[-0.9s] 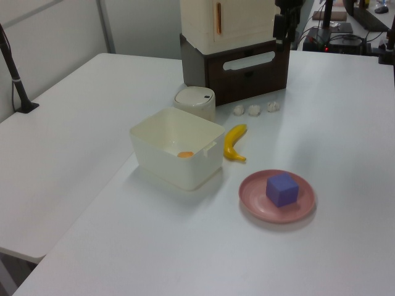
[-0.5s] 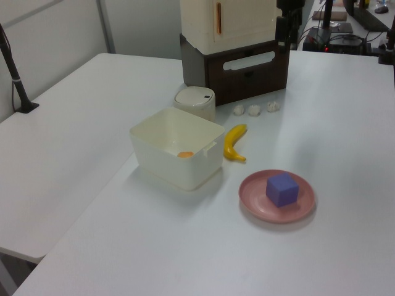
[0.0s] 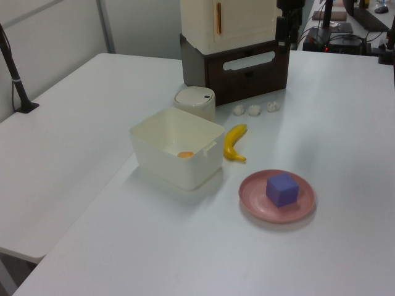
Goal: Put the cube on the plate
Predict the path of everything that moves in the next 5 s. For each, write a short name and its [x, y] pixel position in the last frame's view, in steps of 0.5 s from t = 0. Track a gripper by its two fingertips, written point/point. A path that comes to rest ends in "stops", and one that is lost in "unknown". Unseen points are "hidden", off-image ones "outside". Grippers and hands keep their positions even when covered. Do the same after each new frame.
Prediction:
purple cube: [282, 189] [282, 189] [282, 189] [282, 189] [282, 189] [282, 189] [282, 189] [282, 189] [282, 189] [283, 190] [284, 171]
gripper: [294, 43]/[284, 53] [294, 43]/[284, 53] [296, 40]/[286, 50] [299, 37]/[290, 47] [300, 37]/[292, 47] [296, 47]/[291, 58] [280, 75]/[285, 88] [273, 126]/[285, 141] [269, 168]/[285, 186] [273, 184]/[291, 201] [276, 171]/[287, 182]

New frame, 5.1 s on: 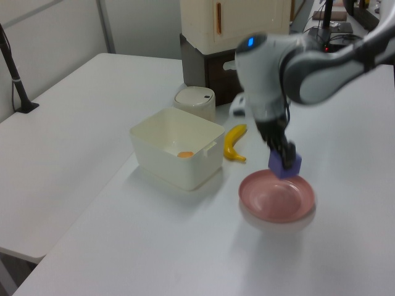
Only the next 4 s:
purple cube: [285, 163] [285, 131] [281, 137] [279, 139] [272, 145] [270, 167] [272, 186] [271, 195] [271, 195]
gripper: [277, 156]/[287, 167] [279, 127]/[285, 136] [277, 133]/[281, 142] [277, 134]/[280, 143] [268, 139]/[271, 149] [265, 158]/[266, 169] [269, 181]/[271, 194] [275, 160]/[277, 181] [286, 75]/[279, 88]

